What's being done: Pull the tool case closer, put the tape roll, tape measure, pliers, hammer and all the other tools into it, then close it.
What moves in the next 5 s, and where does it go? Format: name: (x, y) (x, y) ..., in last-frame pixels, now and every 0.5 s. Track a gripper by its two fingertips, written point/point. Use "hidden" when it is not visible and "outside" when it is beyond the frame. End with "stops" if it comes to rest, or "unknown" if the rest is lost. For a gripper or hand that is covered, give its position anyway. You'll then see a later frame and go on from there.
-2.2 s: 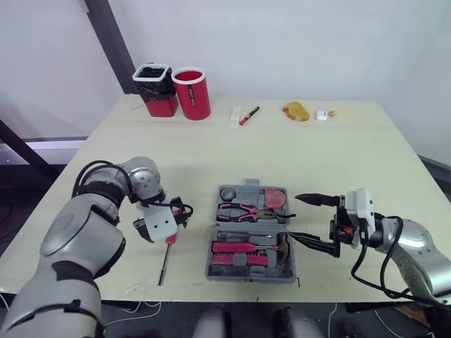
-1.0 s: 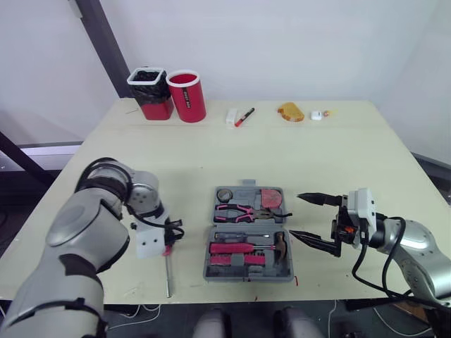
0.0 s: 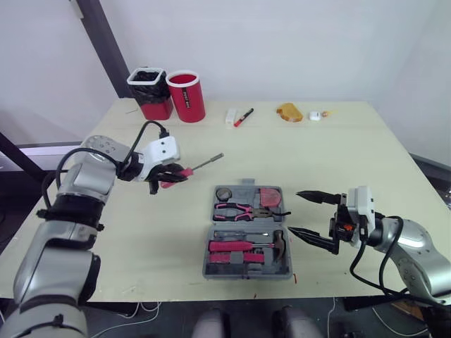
pink-handled screwdriver: (190, 171) (182, 196) (174, 221) (170, 236) (172, 236) (172, 236) (172, 236) (179, 227) (192, 213) (227, 229) (248, 259)
left gripper: (184, 168)/(188, 179) (178, 195)/(182, 206) (173, 222)/(176, 233) (168, 239)/(175, 247) (166, 240)/(182, 243) (166, 239)/(183, 239) (167, 235)/(179, 235) (177, 224)/(185, 227) (192, 209)/(197, 216) (226, 224)/(230, 236) (246, 253)/(249, 266)
right gripper: (295, 193)/(287, 227) (296, 193)/(289, 227) (297, 194)/(291, 227) (299, 195)/(293, 228) (301, 198)/(295, 231) (301, 198)/(296, 231) (301, 197)/(295, 230) (303, 201)/(298, 235) (307, 209)/(305, 245) (313, 212)/(310, 248) (316, 216)/(313, 252)

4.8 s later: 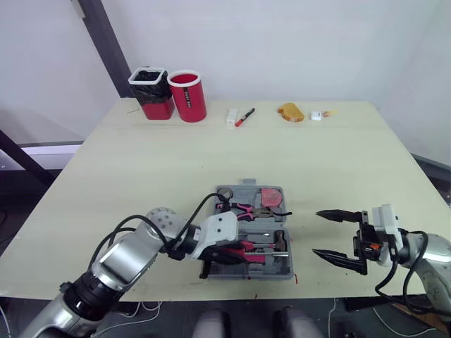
pink-handled screwdriver: (247, 254) (248, 266) stops
left gripper: (245, 247)/(247, 261) (248, 262)/(251, 273) (250, 263)/(252, 274) (251, 264)/(254, 274) (251, 262)/(253, 274) (248, 255)/(250, 272) (249, 257)/(251, 269) (251, 260)/(254, 266) (252, 263)/(254, 267) (252, 266)/(254, 270) (250, 260)/(251, 264)
right gripper: (315, 213)/(312, 249) (317, 220)/(314, 257) (318, 221)/(315, 258) (319, 222)/(316, 259) (319, 222)/(317, 259) (319, 222)/(317, 259) (318, 222)/(315, 259) stops

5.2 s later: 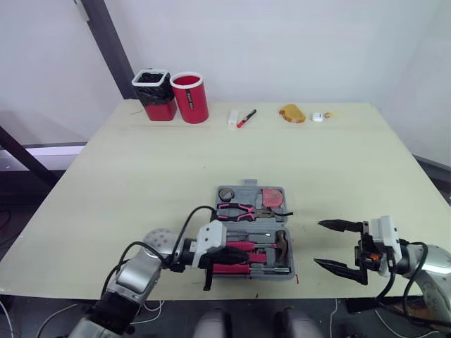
left gripper: (249, 255)/(249, 258) (201, 226)/(208, 233) (148, 236)/(167, 250) (138, 242)/(160, 254) (173, 224)/(185, 237) (199, 224)/(202, 230) (211, 225)/(211, 228) (214, 224)/(214, 227) (216, 223)/(216, 226) stops
right gripper: (317, 223)/(313, 259) (342, 213)/(330, 240) (375, 232)/(356, 252) (381, 238)/(361, 256) (340, 214)/(327, 233) (307, 220)/(303, 227) (289, 226)/(289, 228) (286, 225)/(286, 228) (284, 225)/(284, 228) (283, 225)/(283, 228) (282, 229)/(282, 231)

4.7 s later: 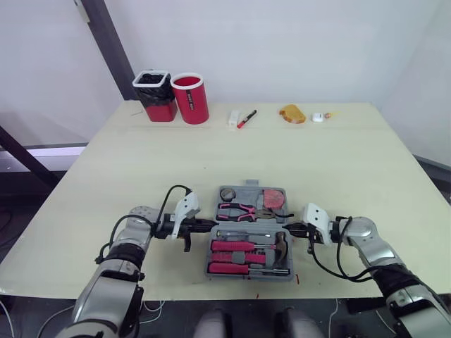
pink-handled screwdriver: (248, 270) (248, 278) (249, 286) (249, 288) stops
grey tool case: (251, 234) (251, 240) (251, 246) (251, 248) (251, 248) (251, 249) (249, 249) stops
left gripper: (218, 223)/(218, 225) (217, 229)/(217, 232) (217, 235)/(217, 238) (216, 237)/(216, 240) (216, 238)/(216, 240) (217, 238)/(217, 241) (215, 239)/(215, 242) (208, 238)/(207, 241) (207, 244)/(207, 247) (219, 263)/(220, 266) (229, 278)/(230, 281)
right gripper: (282, 225)/(282, 228) (283, 231)/(283, 234) (283, 236)/(283, 239) (283, 238)/(283, 240) (283, 238)/(283, 241) (284, 239)/(284, 241) (286, 233)/(286, 236) (290, 216)/(289, 220) (286, 205)/(284, 210) (274, 206)/(273, 210) (266, 206)/(266, 209)

